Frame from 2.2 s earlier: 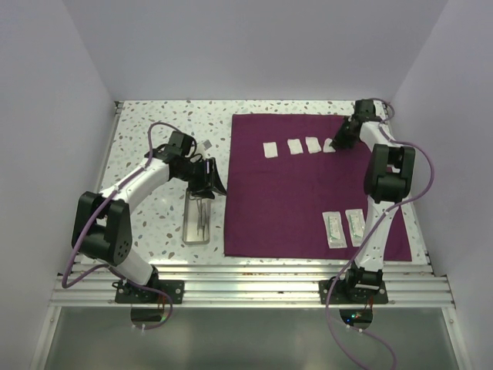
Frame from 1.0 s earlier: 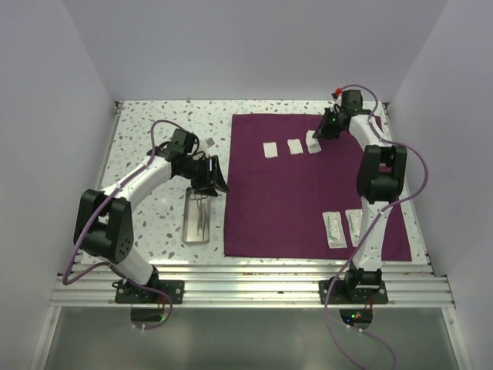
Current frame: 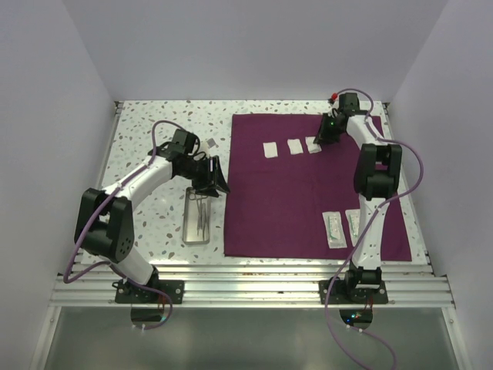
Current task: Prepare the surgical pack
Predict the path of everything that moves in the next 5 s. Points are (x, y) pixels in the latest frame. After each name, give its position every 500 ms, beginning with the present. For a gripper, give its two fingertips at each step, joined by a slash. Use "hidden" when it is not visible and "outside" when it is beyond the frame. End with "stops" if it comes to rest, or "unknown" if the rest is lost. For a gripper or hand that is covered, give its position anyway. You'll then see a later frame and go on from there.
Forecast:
white gauze pad: (313, 144) (313, 144) (313, 144) (313, 144) (312, 144) (307, 143) (278, 142) (252, 152) (244, 159) (237, 165) (204, 194)
white gauze pad: (313, 145) (313, 145) (313, 145) (313, 145) (313, 144) (308, 144) (279, 142) (252, 153) (244, 160) (237, 166) (204, 195)
robot's left gripper: (219, 195)/(230, 191) (220, 196)/(230, 192) (220, 196)/(230, 192) (220, 197)/(230, 193) (219, 197)/(231, 193) (222, 194)/(235, 189) (235, 176)/(245, 163) (239, 165)/(245, 147) (240, 165)/(245, 148) (237, 159)/(237, 159) (202, 189)/(202, 189)
robot's right gripper: (315, 142)/(316, 143) (311, 144)/(319, 146) (312, 147)/(323, 149) (313, 148)/(319, 150) (316, 148)/(316, 149) (317, 144)/(317, 144) (289, 133)/(289, 133) (258, 154)/(258, 154) (247, 160)/(247, 160) (246, 165)/(247, 166) (253, 168)/(264, 172)

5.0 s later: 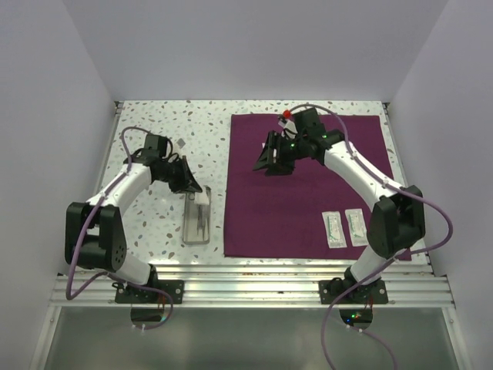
white gauze pad: (201, 197) (196, 207) (198, 201) stops
white gauze pad: (201, 198) (196, 208) (198, 202) stops
white gauze pad: hidden hidden hidden hidden (294, 146) (294, 146) (294, 146) (294, 146) (294, 146) (293, 144) (288, 138)
robot's left gripper: (201, 190)/(201, 190) (197, 201)/(197, 201) (203, 195)/(203, 195) (191, 191)/(205, 187) (186, 188)/(201, 183) (204, 190)/(218, 186) (207, 192)/(221, 188) stops
robot's right gripper: (254, 169)/(264, 173) (255, 173)/(266, 178) (255, 175)/(266, 180) (257, 166)/(269, 170) (273, 146)/(283, 151) (294, 141)/(300, 144) (295, 141)/(301, 143) (295, 143)/(302, 144) (296, 144)/(300, 145) (297, 145)/(297, 145) (295, 138)/(295, 138)

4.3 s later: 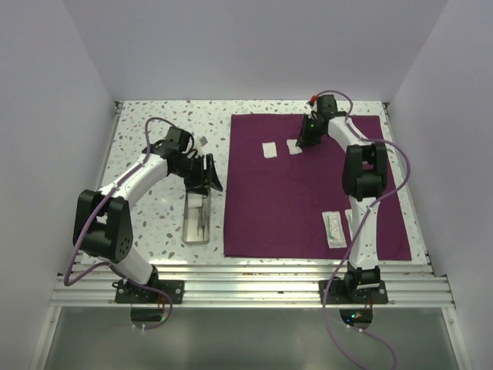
white gauze pad: (294, 146) (290, 140) (277, 141) (268, 149) (270, 150) (270, 150) (270, 150) stops
robot's right gripper: (297, 145)/(297, 145) (297, 144)/(297, 144) (278, 138)/(278, 138) (271, 147)/(271, 147) (273, 148)/(273, 148) (273, 146)/(273, 146) (272, 146)/(275, 147) (271, 149)/(280, 152) (272, 152)/(278, 154) (271, 153)/(275, 154) (272, 146)/(272, 146)

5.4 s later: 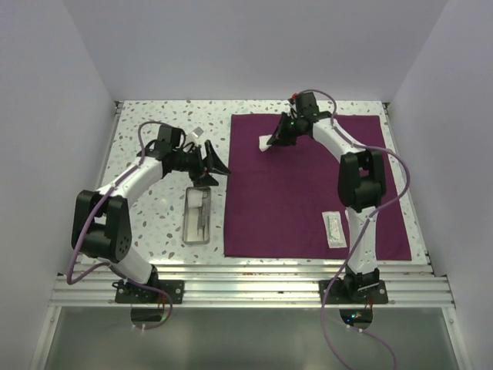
white gauze pad: (266, 143) (246, 156) (237, 163) (231, 168) (215, 184) (198, 213) (194, 222) (190, 223) stops
white gauze pad: (266, 143) (246, 156) (237, 163) (231, 169) (215, 185) (198, 214) (194, 223) (190, 224) stops
robot's left gripper: (219, 183)/(230, 173) (231, 167)/(236, 150) (234, 171)/(238, 155) (235, 167)/(237, 161) (216, 181)/(216, 181) (196, 217)/(196, 217) (197, 220)/(197, 220) (187, 219)/(199, 215) (182, 217)/(196, 213) (183, 211)/(197, 207) (184, 207)/(198, 203)
robot's right gripper: (268, 144)/(268, 144) (246, 153)/(246, 153) (241, 163)/(241, 163) (237, 167)/(237, 167) (238, 170)/(250, 174) (250, 172)/(263, 176) (251, 176)/(264, 179) (259, 176)/(272, 179) (305, 199)/(318, 202) (324, 221)/(345, 225) (322, 222)/(345, 225)

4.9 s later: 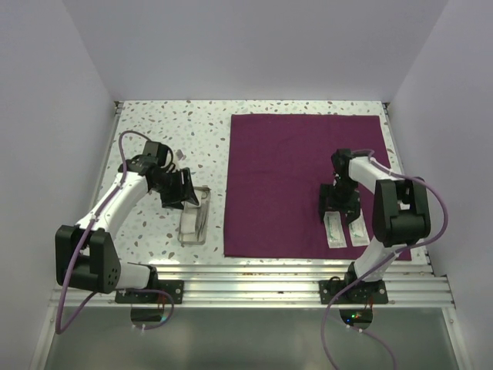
white and green sealed packet: (334, 230) (334, 230) (334, 230) (336, 229) (336, 229) (324, 223) (290, 207) (256, 191) (238, 192) (206, 201) (193, 210)
robot's left gripper: (184, 207)/(198, 203) (185, 207)/(199, 203) (192, 205)/(206, 201) (202, 204)/(215, 200) (202, 204)/(215, 200) (202, 204)/(215, 200) (206, 202)/(219, 198) (227, 192)/(241, 189) (233, 193)/(239, 191) (208, 202)/(208, 202) (190, 213)/(190, 213)
robot's right gripper: (323, 221)/(345, 225) (323, 223)/(343, 226) (328, 222)/(338, 224) (328, 214)/(332, 215) (325, 221)/(331, 222) (328, 222)/(328, 222) (317, 203)/(317, 203) (254, 181)/(254, 181) (237, 182)/(237, 182) (250, 174)/(261, 179) (303, 168)/(313, 174)

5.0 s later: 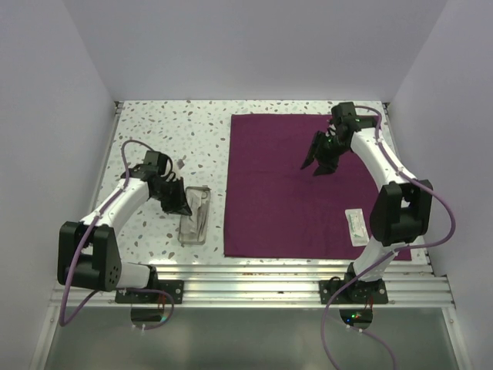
robot's left gripper: (191, 213)/(191, 213) (194, 215)/(199, 213) (184, 203)/(197, 199) (190, 202)/(202, 198) (194, 203)/(206, 199) (195, 204)/(206, 200) stops
robot's right gripper: (303, 168)/(313, 174) (303, 176)/(314, 181) (339, 186)/(350, 191) (352, 211)/(367, 217) (353, 208)/(363, 212) (354, 208)/(360, 211) (356, 209)/(356, 209) (354, 202)/(365, 207) (345, 214)/(369, 223) (343, 218)/(367, 226) (348, 205)/(361, 211)

